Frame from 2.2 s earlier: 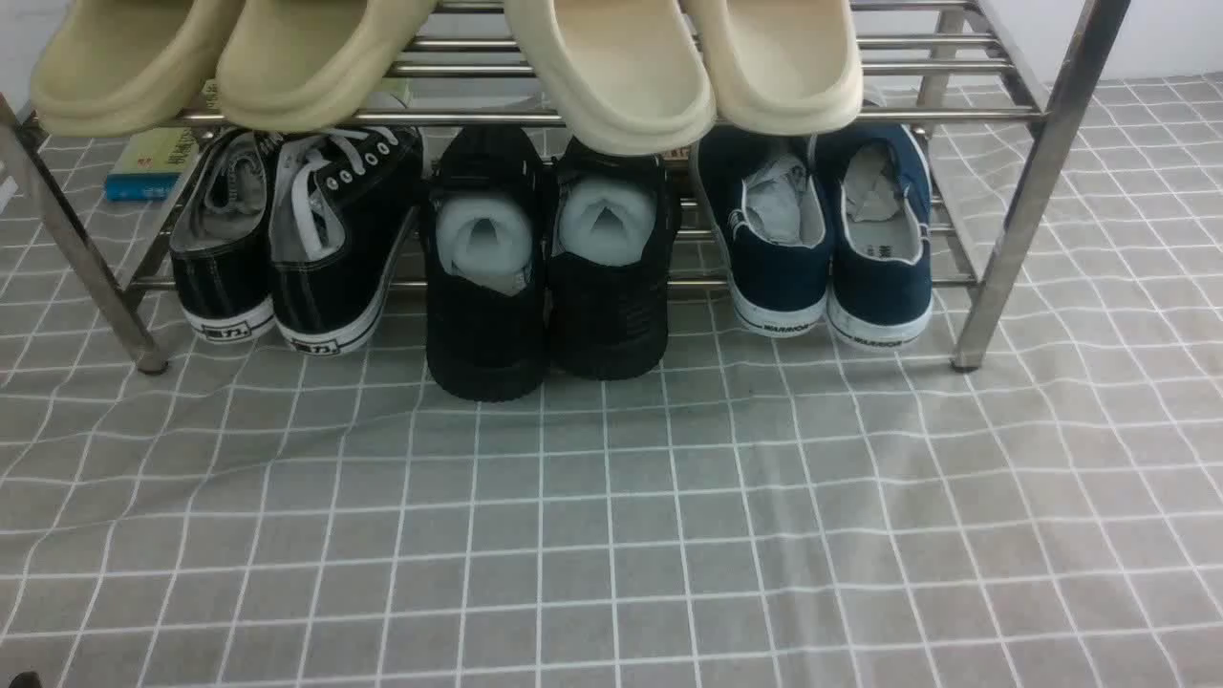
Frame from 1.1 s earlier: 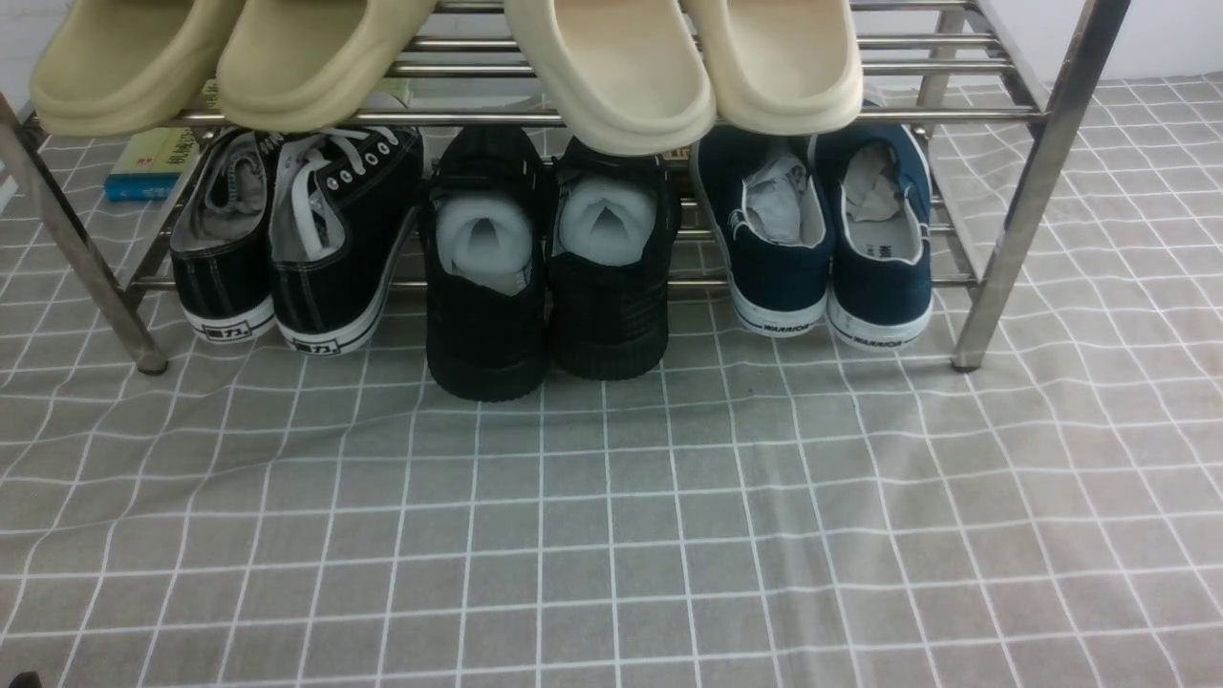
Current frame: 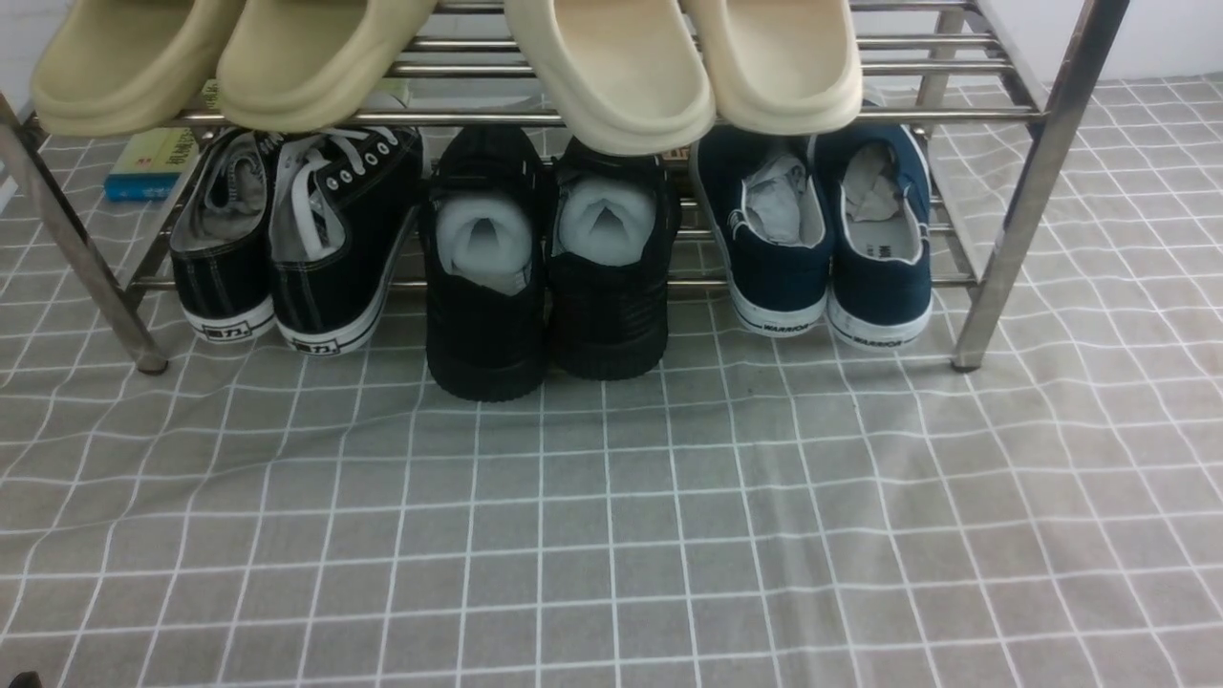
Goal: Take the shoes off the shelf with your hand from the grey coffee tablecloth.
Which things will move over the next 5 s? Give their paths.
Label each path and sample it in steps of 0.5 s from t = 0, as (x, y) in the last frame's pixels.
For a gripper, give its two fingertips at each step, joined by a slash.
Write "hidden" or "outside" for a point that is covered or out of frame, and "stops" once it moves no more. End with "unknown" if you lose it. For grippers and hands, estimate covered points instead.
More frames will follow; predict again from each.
navy slip-on shoe: (764, 224) (764, 224) (764, 224) (764, 224) (768, 226) (791, 258) (829, 373) (850, 464) (803, 461) (777, 496) (776, 506)
robot's right gripper: outside (982, 431)/(1017, 425) (776, 292)/(840, 260) (719, 276)/(775, 240) (744, 250)/(750, 246) (787, 248)/(794, 244) (837, 277)/(844, 271) (845, 467)/(852, 461) (789, 458)/(798, 453) (733, 439)/(825, 401) (836, 243)/(907, 215)

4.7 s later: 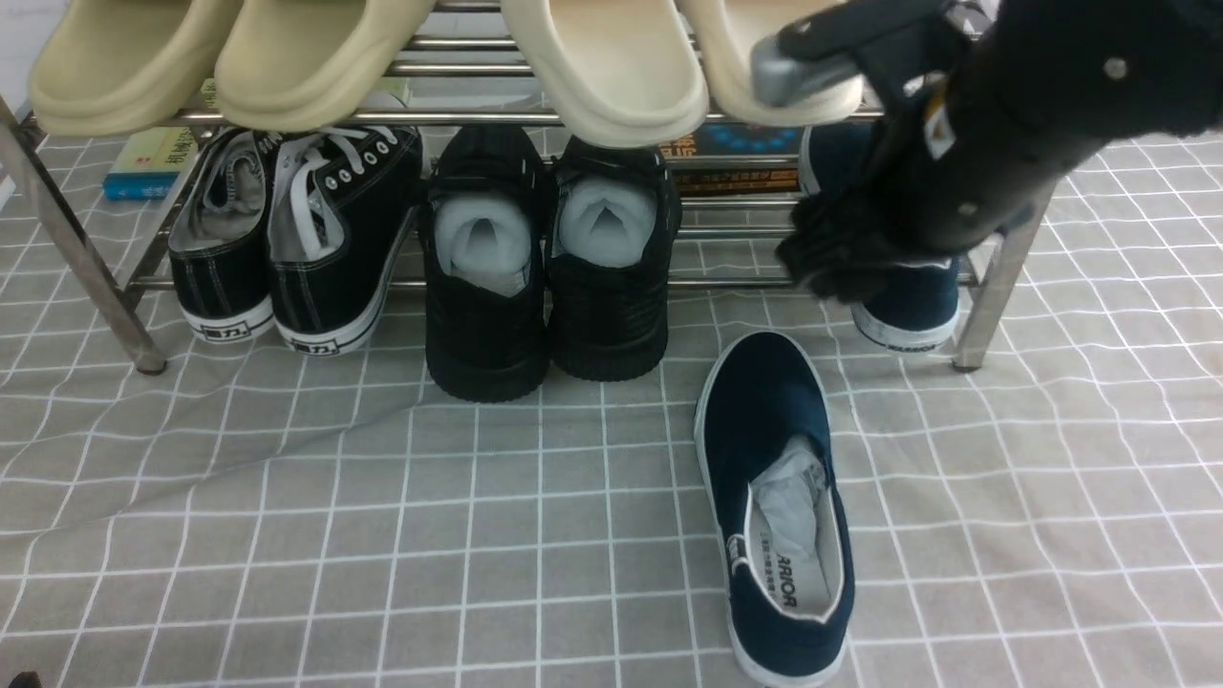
navy slip-on shoe: (885, 233) (885, 233) (923, 317) (961, 401) (947, 442) (933, 483) (921, 516) stops
robot's right gripper: (819, 279)/(910, 238) (831, 270)/(894, 239) (903, 321)/(908, 318) (935, 477)/(940, 475) (914, 557)/(919, 555) (892, 577)/(900, 575) (1005, 457)/(1043, 443) outside outside outside outside

